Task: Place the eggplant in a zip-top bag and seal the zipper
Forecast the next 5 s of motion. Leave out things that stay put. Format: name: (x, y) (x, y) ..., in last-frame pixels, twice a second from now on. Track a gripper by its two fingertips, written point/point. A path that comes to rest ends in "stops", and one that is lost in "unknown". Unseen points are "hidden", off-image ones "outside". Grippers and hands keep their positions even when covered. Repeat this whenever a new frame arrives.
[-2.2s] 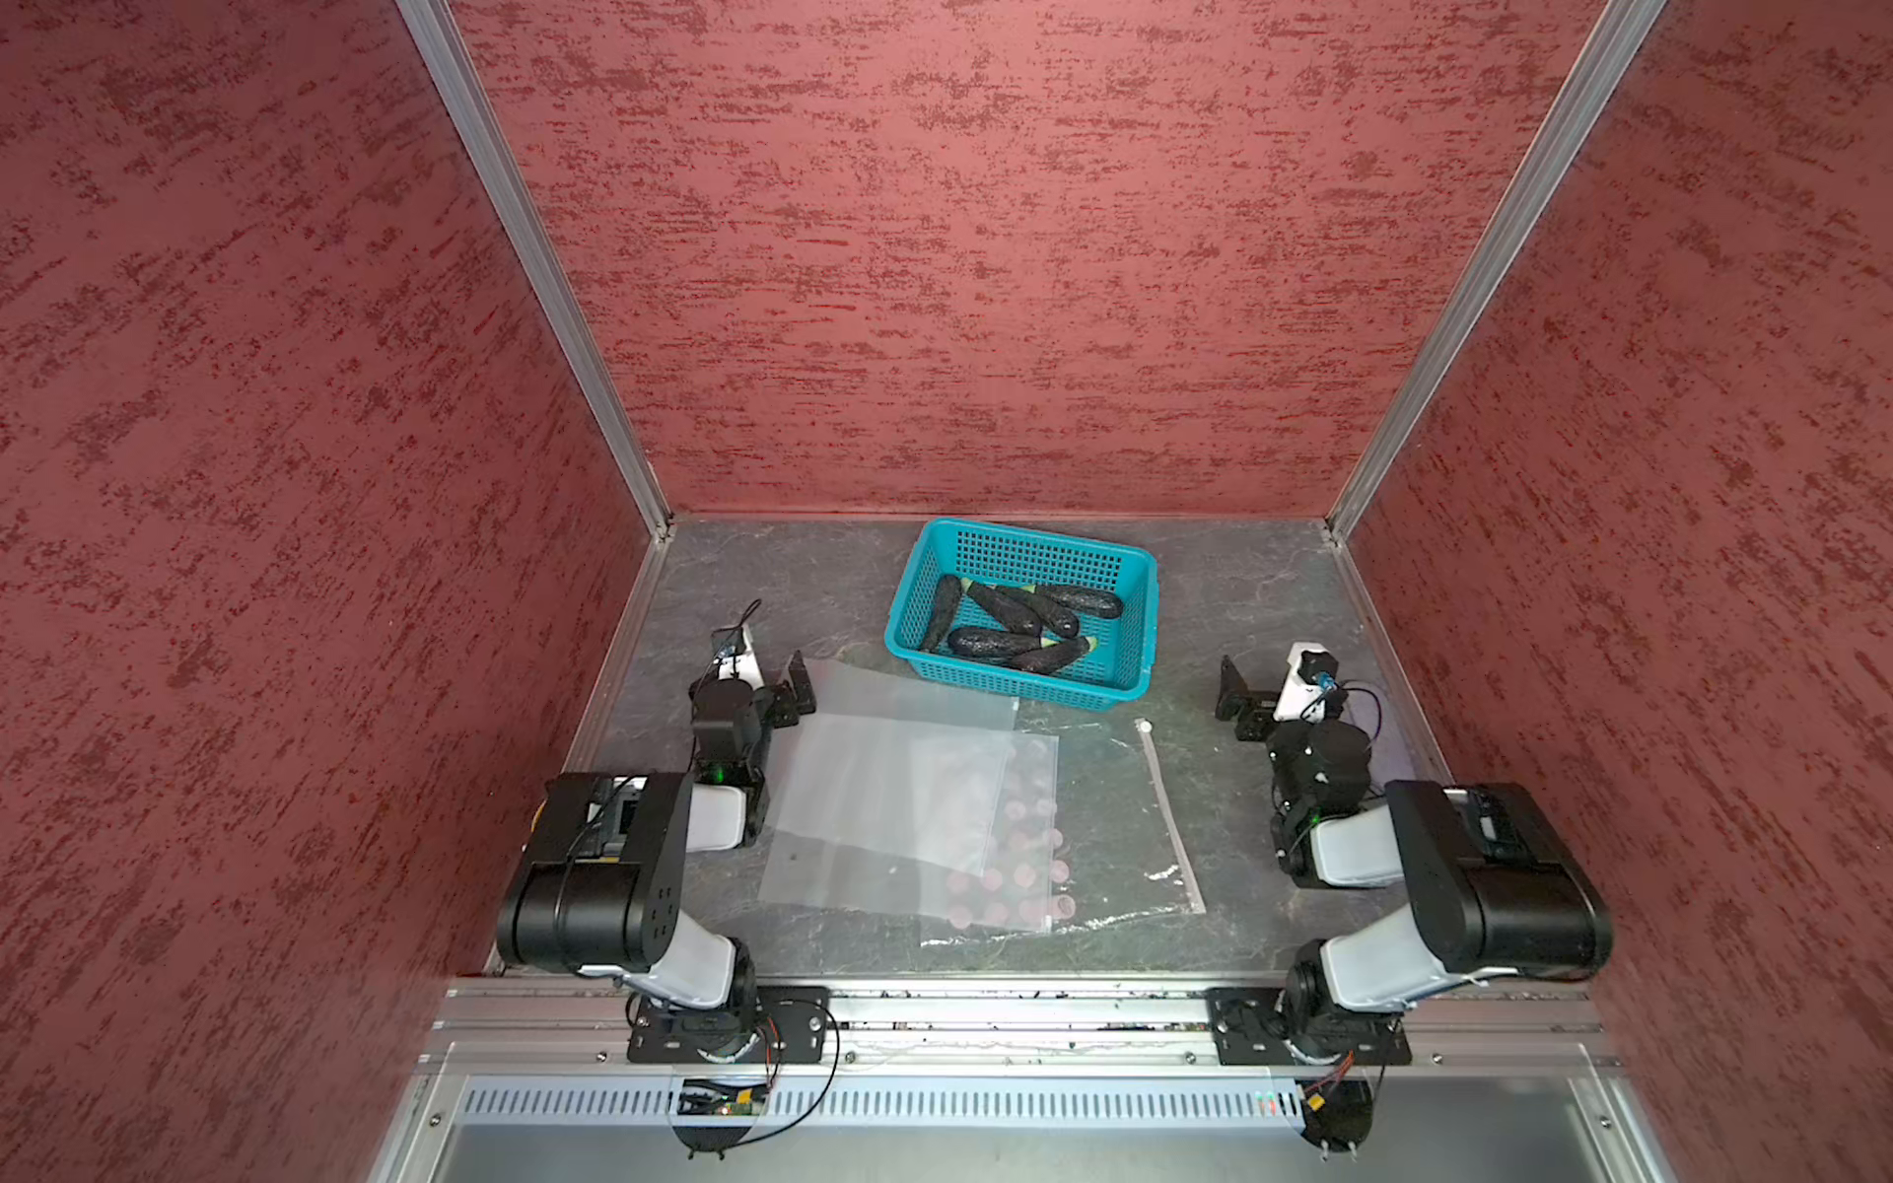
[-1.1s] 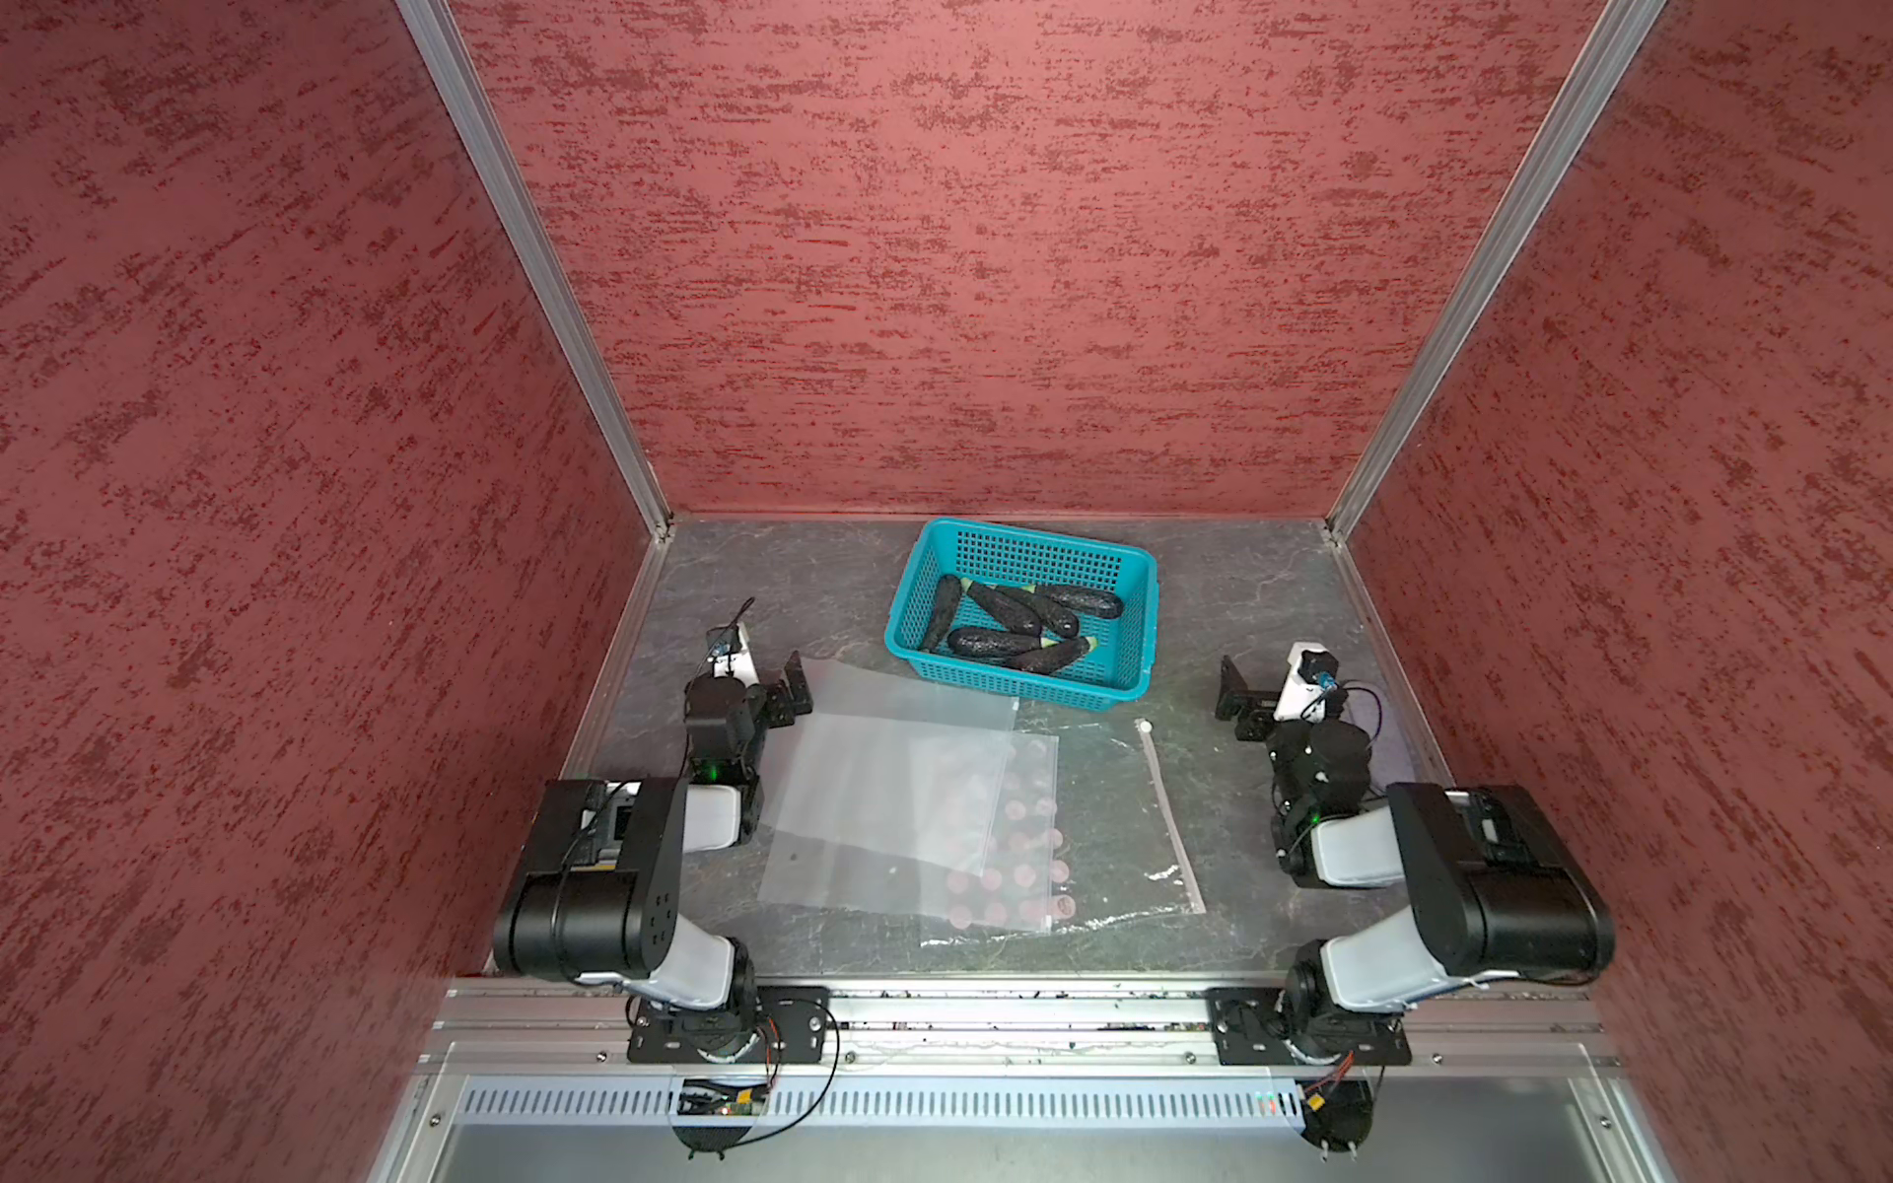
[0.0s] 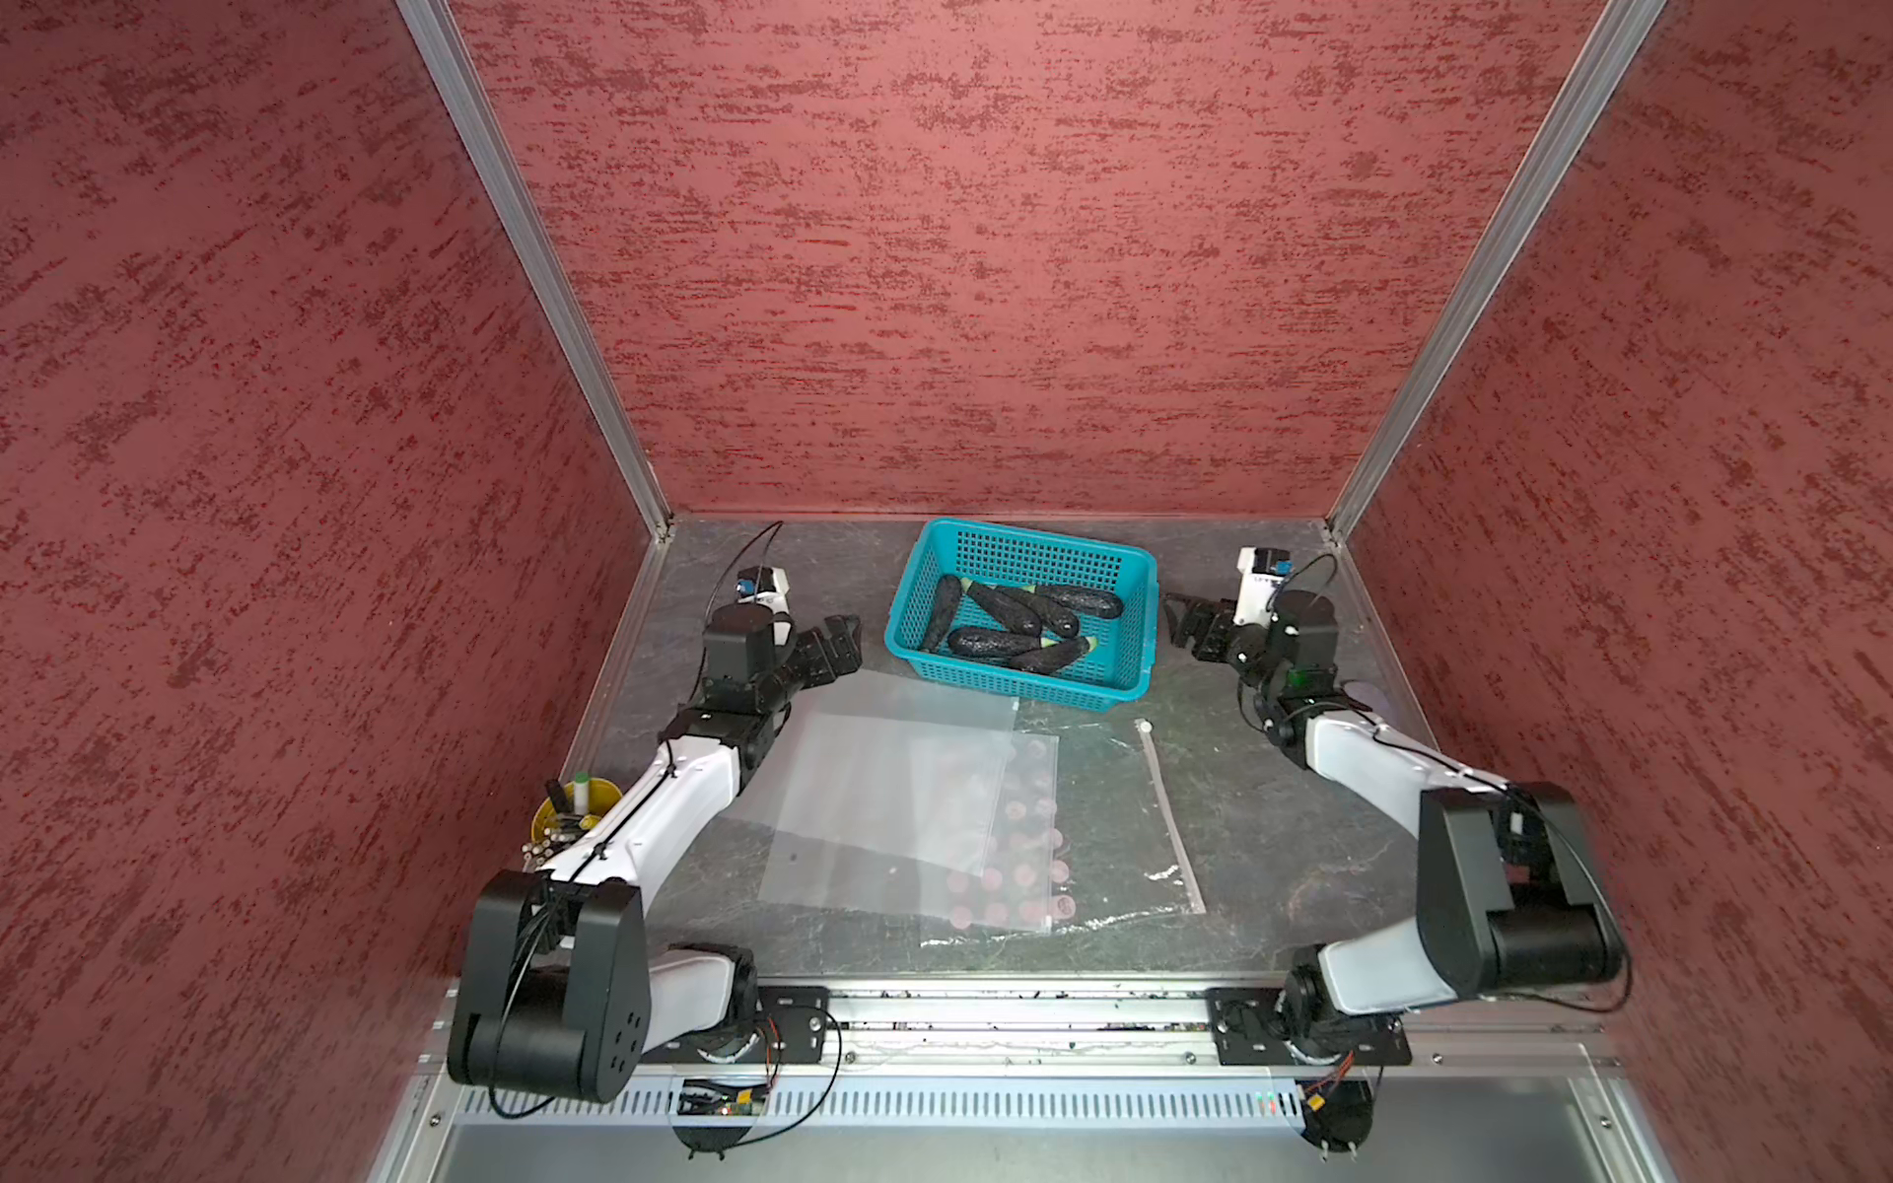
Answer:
robot's left gripper: (797, 637)/(857, 621) (816, 658)/(876, 643) (819, 659)/(878, 644) (819, 660)/(877, 644) (821, 666)/(879, 651) (860, 708)/(919, 696) (923, 776)/(986, 776) (951, 803)/(1008, 808) (959, 796)/(1008, 806) (968, 795)/(993, 800) (983, 799)/(983, 799)
robot's right gripper: (1167, 596)/(1219, 604) (1116, 616)/(1147, 623) (1124, 610)/(1134, 614) (1129, 590)/(1137, 593) (1129, 576)/(1142, 582) (1134, 579)/(1167, 590) (1150, 622)/(1189, 636) (1141, 653)/(1181, 668) (1120, 663)/(1157, 675) (1114, 668)/(1150, 680) (1108, 677)/(1144, 687)

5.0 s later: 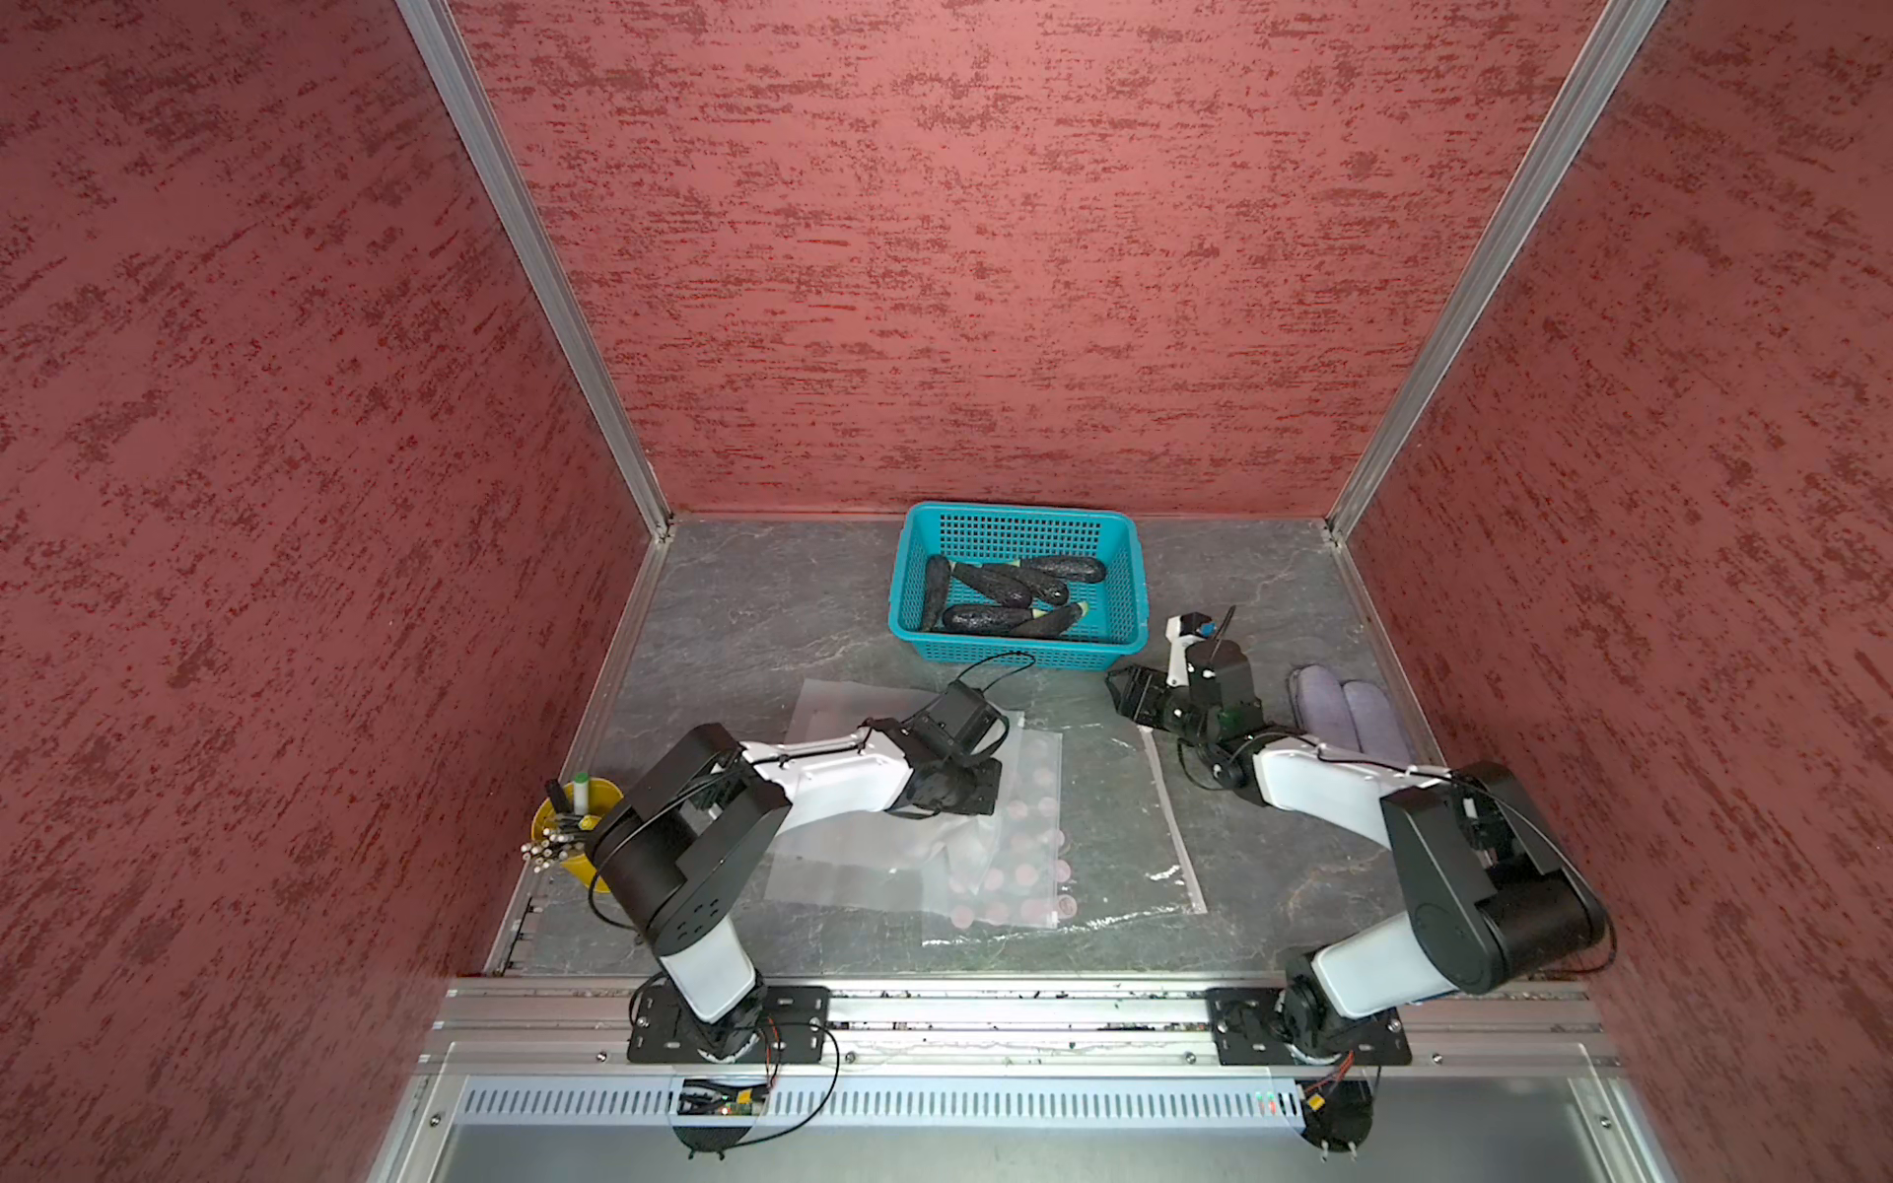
robot's left gripper: (983, 799)/(983, 799) (963, 806)/(963, 806) (951, 761)/(951, 761) (938, 744)/(938, 744) (937, 740)/(937, 740) (926, 751)/(944, 742) (919, 751)/(955, 732) (926, 752)/(958, 736) (936, 750)/(959, 739) (922, 776)/(950, 767) (928, 770)/(964, 762)
robot's right gripper: (1108, 677)/(1144, 687) (1090, 684)/(1126, 691) (1008, 683)/(1036, 681) (971, 710)/(989, 708) (967, 718)/(968, 718) (960, 719)/(961, 719) (949, 722)/(950, 722) stops

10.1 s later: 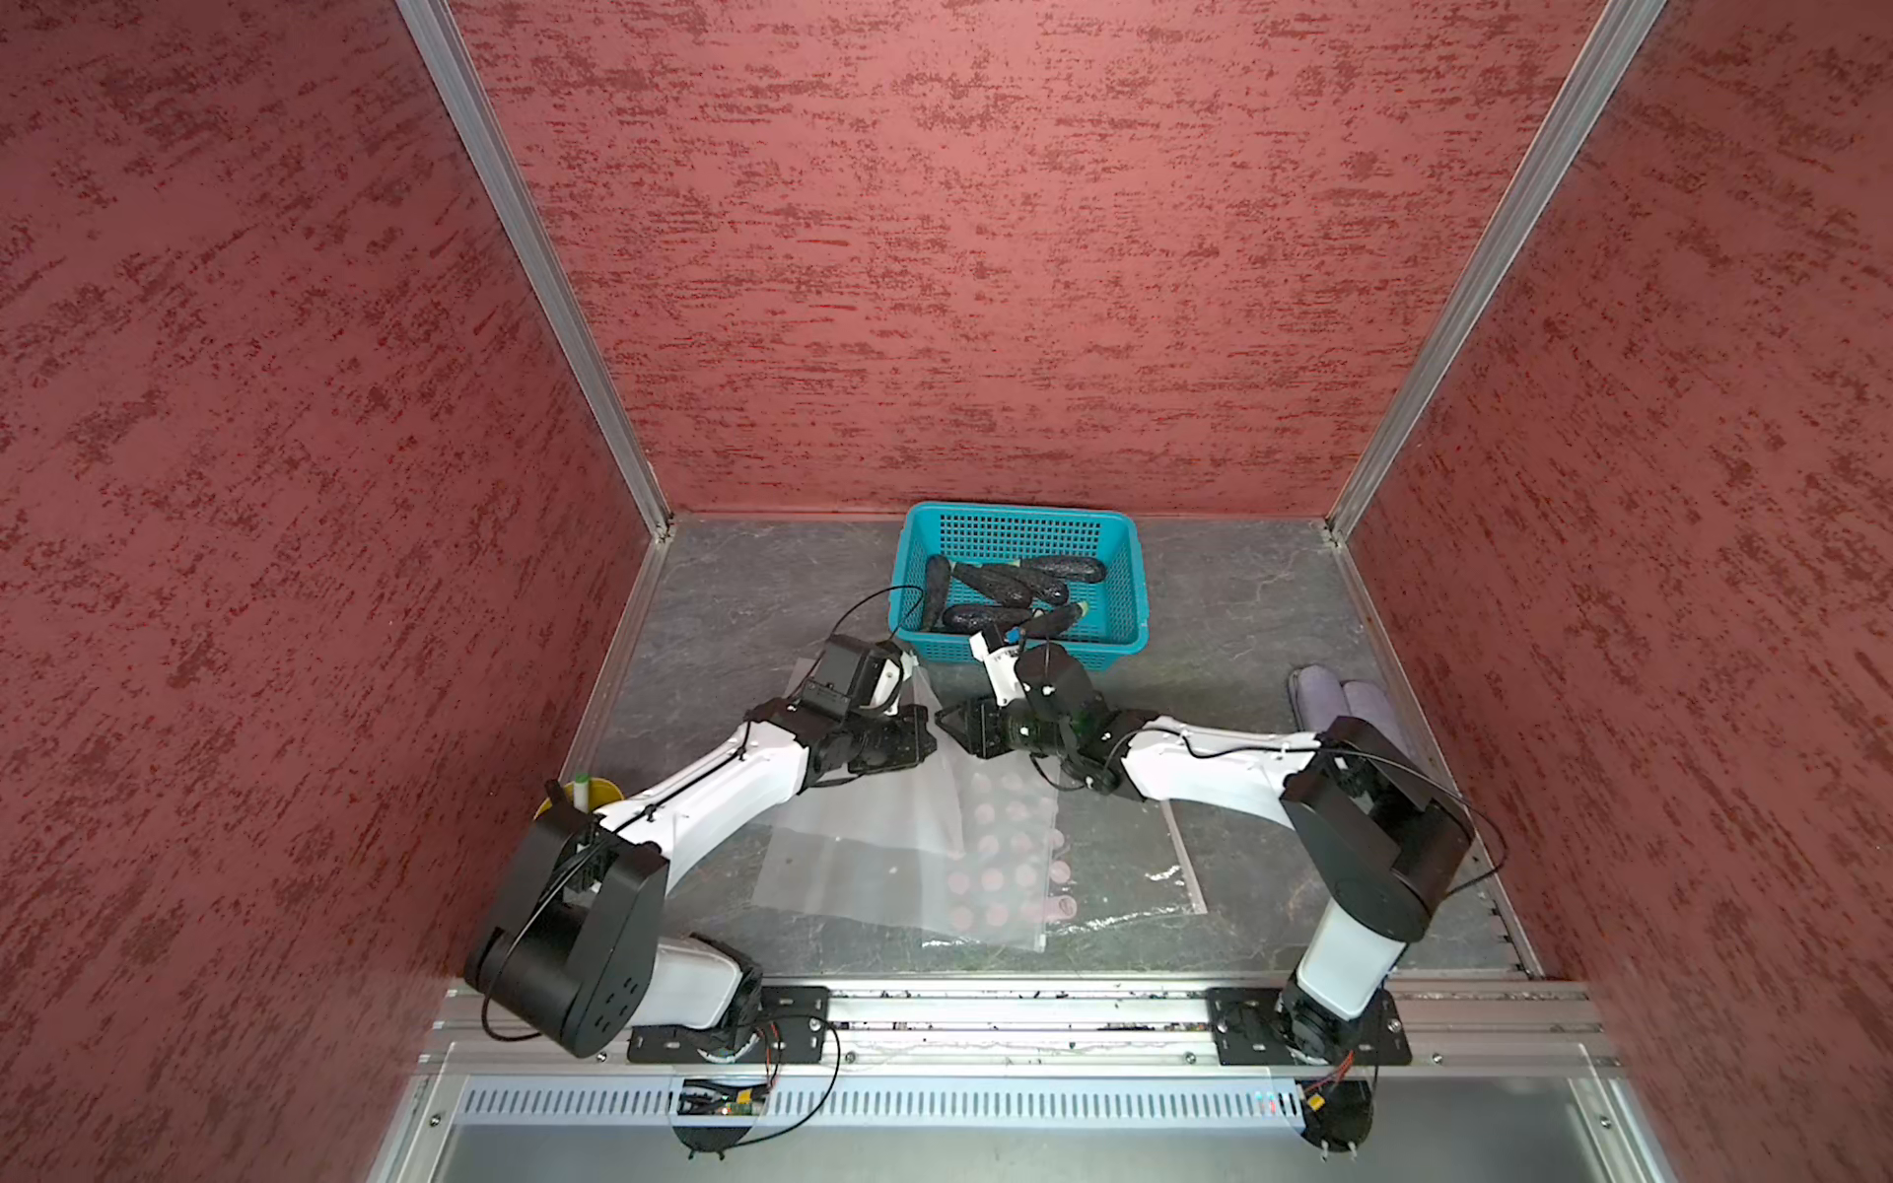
robot's left gripper: (935, 746)/(935, 746) (927, 748)/(934, 747) (914, 755)/(959, 747) (926, 756)/(973, 747) (943, 752)/(967, 748) (936, 755)/(975, 748) (936, 761)/(964, 756) (927, 753)/(955, 747) (933, 740)/(962, 734) (928, 747)/(957, 740) (934, 758)/(947, 755)

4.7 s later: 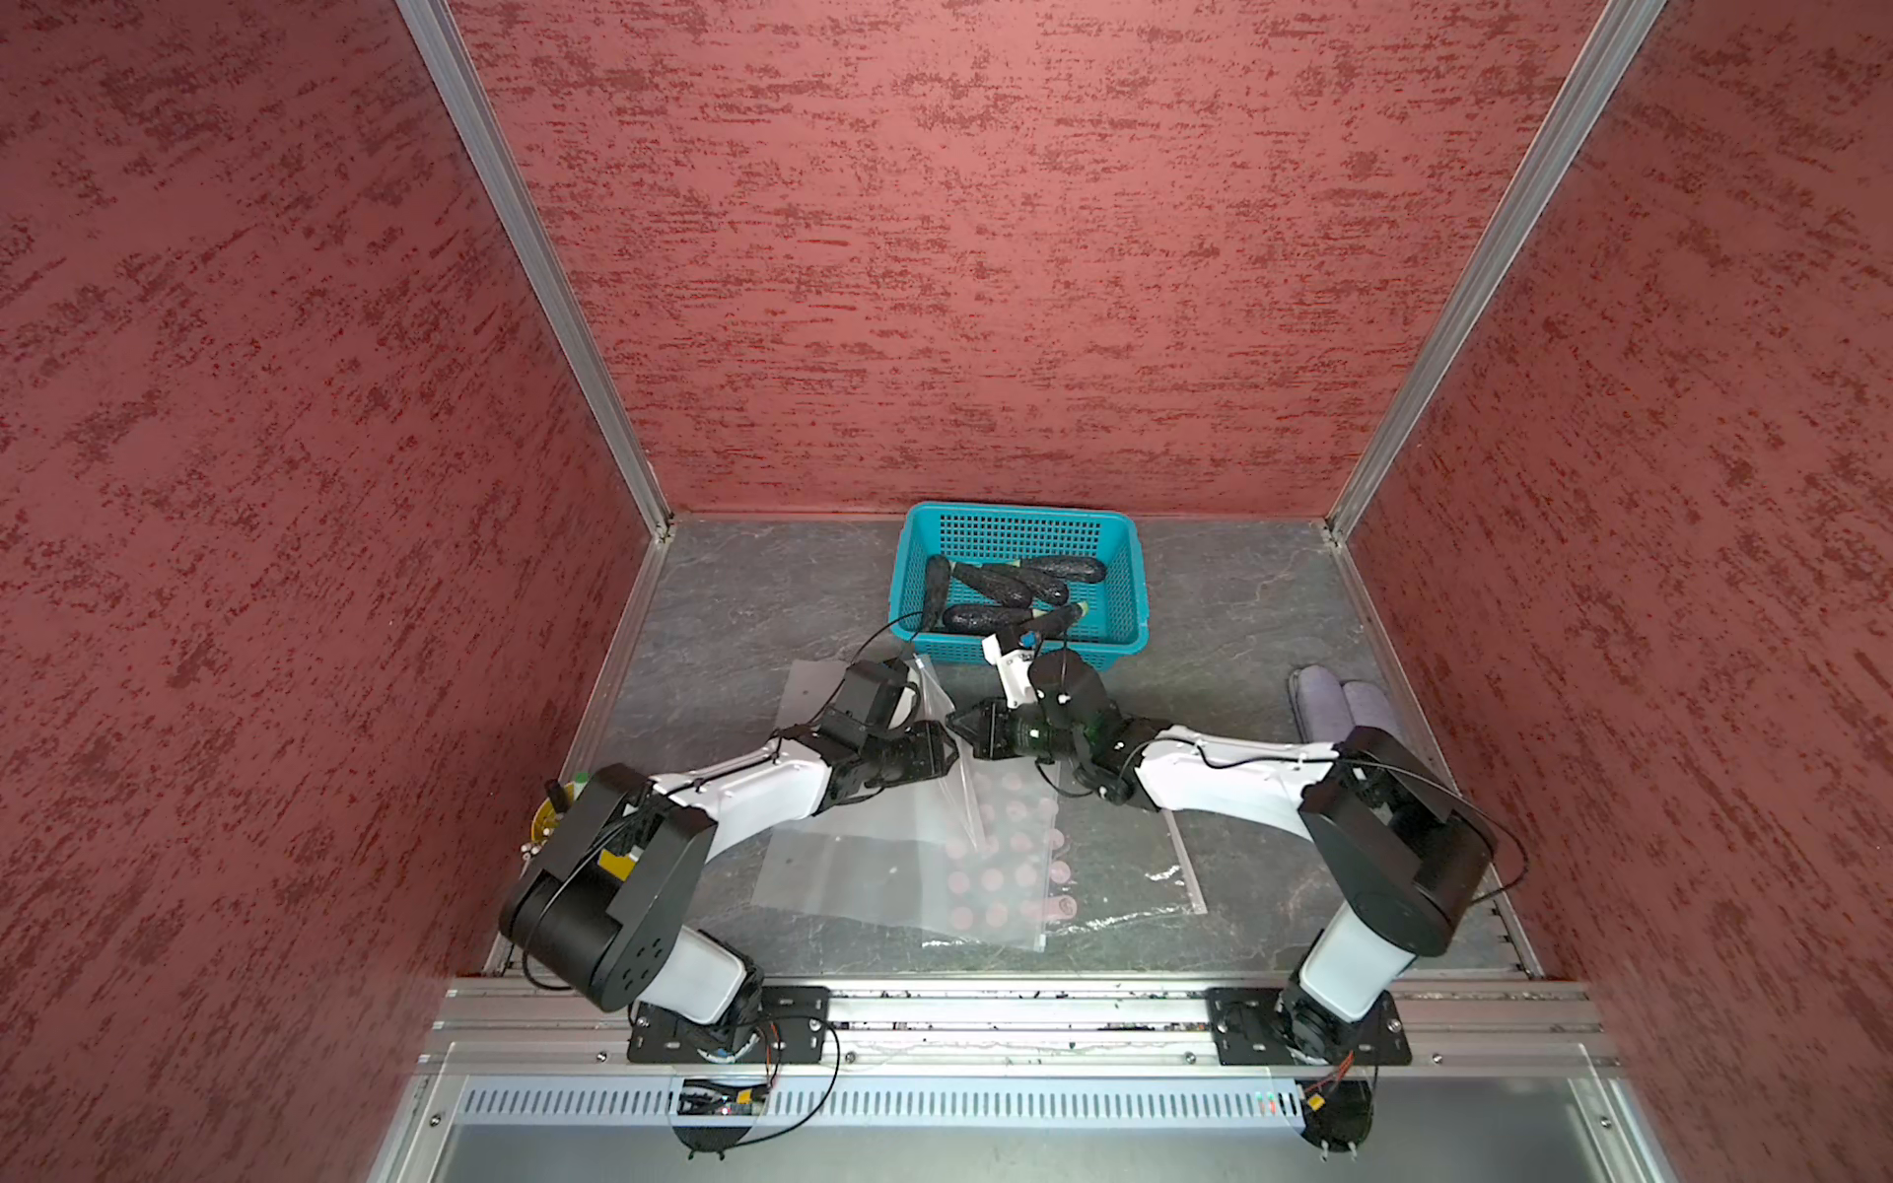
frosted zip-top bag: (872, 748) (876, 748) (858, 716) (849, 731) (836, 719) (816, 710) (793, 714) (795, 718) (800, 721) stops
robot's left gripper: (929, 758)/(959, 752) (926, 754)/(927, 754) (885, 725)/(885, 725) (892, 741)/(892, 741) (871, 726)/(871, 726) (851, 721)/(851, 721) (836, 717)/(836, 717) (845, 718)/(845, 718) (866, 715)/(866, 715) stops
robot's right gripper: (950, 720)/(951, 720) (980, 710)/(981, 710) (964, 731)/(965, 731) (954, 719)/(963, 718) (1008, 620)/(1031, 617) (1036, 575)/(1072, 568) (1031, 595)/(1073, 577) (1019, 631)/(1057, 614) (1008, 651)/(1040, 637) (995, 626)/(1028, 607) (979, 652)/(1007, 631)

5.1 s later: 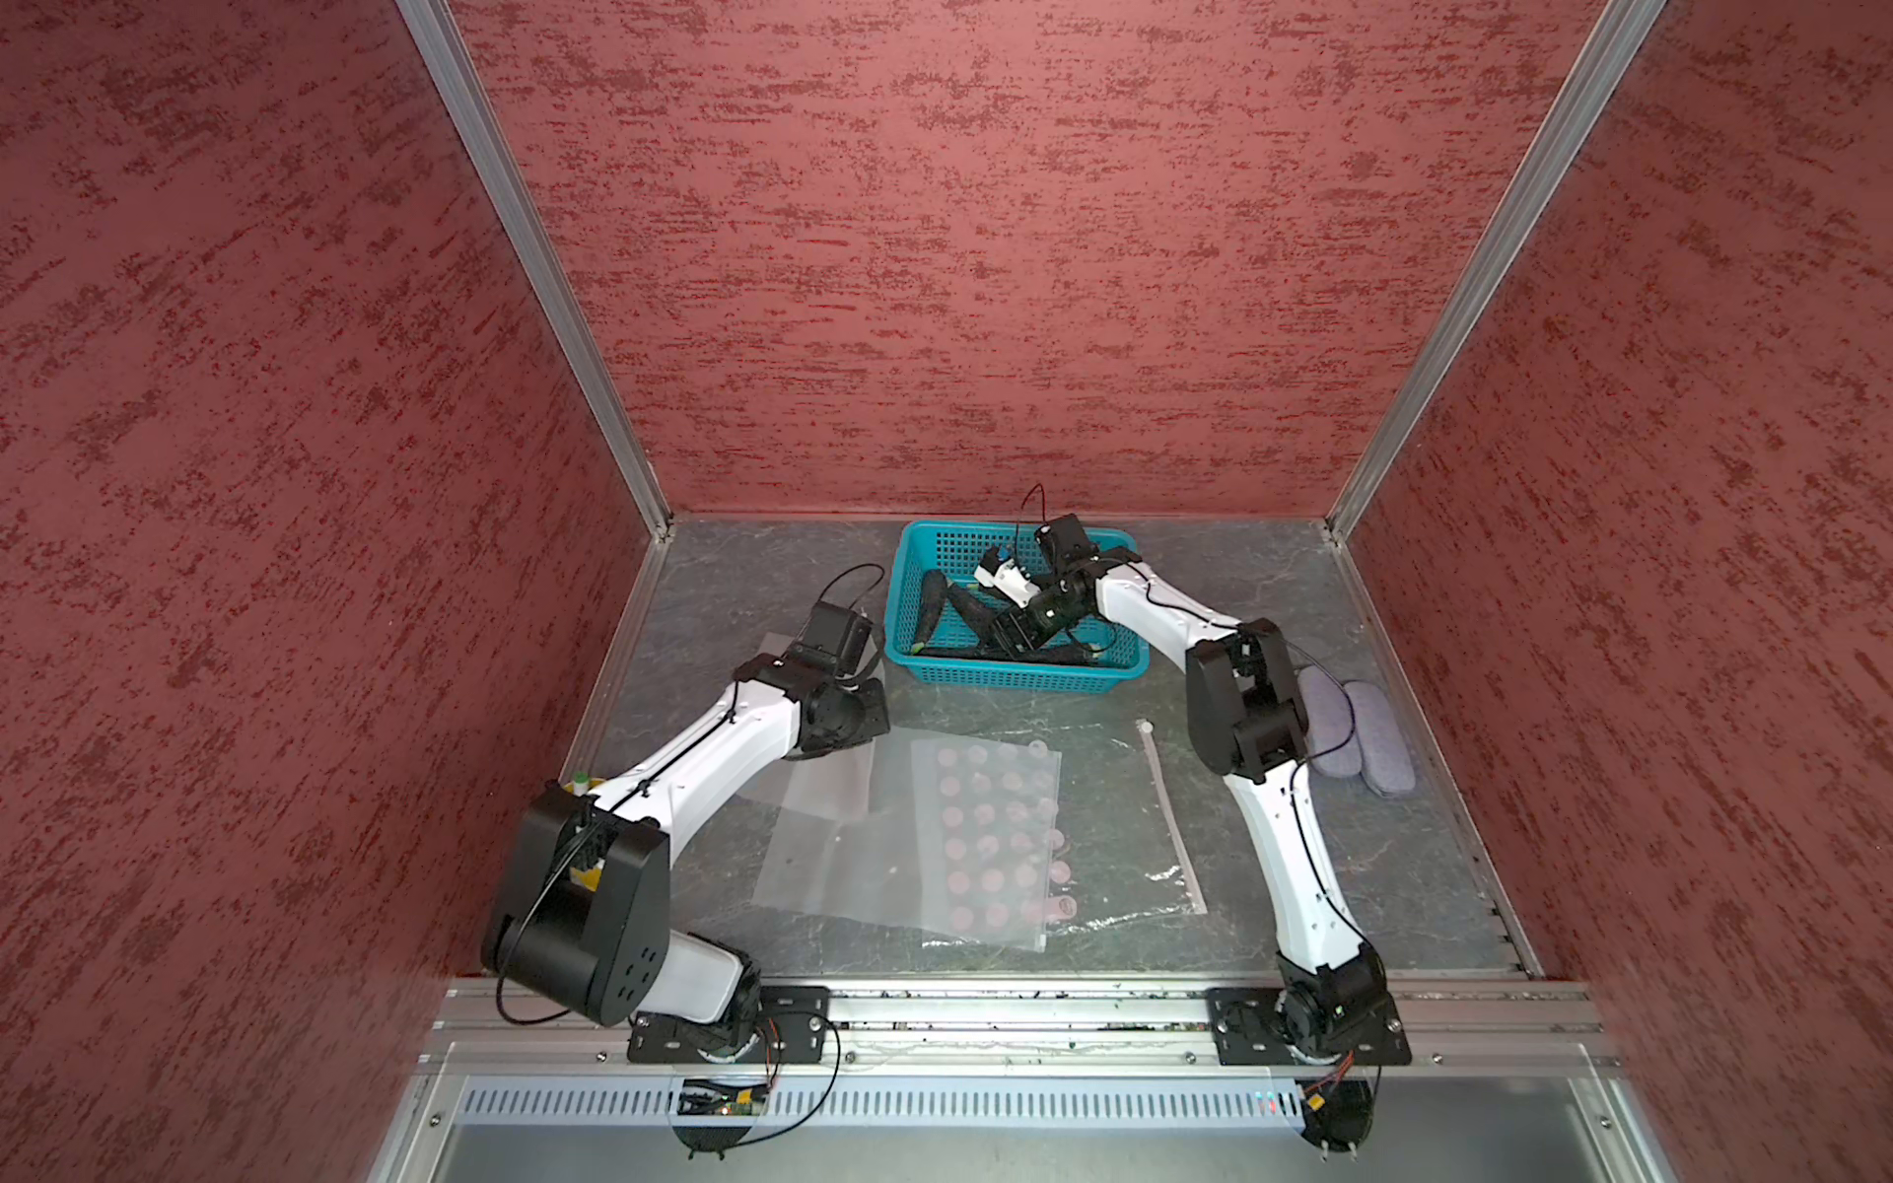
dark purple eggplant: (979, 615) (983, 610) (987, 604) (990, 603) (988, 603) (983, 603) (991, 602) (1009, 601) (991, 659) (978, 698) (973, 701)
robot's right gripper: (979, 653)/(1005, 633) (977, 644)/(1007, 625) (977, 613)/(1014, 594) (971, 583)/(1005, 564) (983, 603)/(998, 595) (981, 614)/(997, 606) (986, 596)/(1001, 589) (1010, 602)/(1026, 594) (995, 683)/(1007, 674) (973, 723)/(984, 711) (971, 719)/(982, 707)

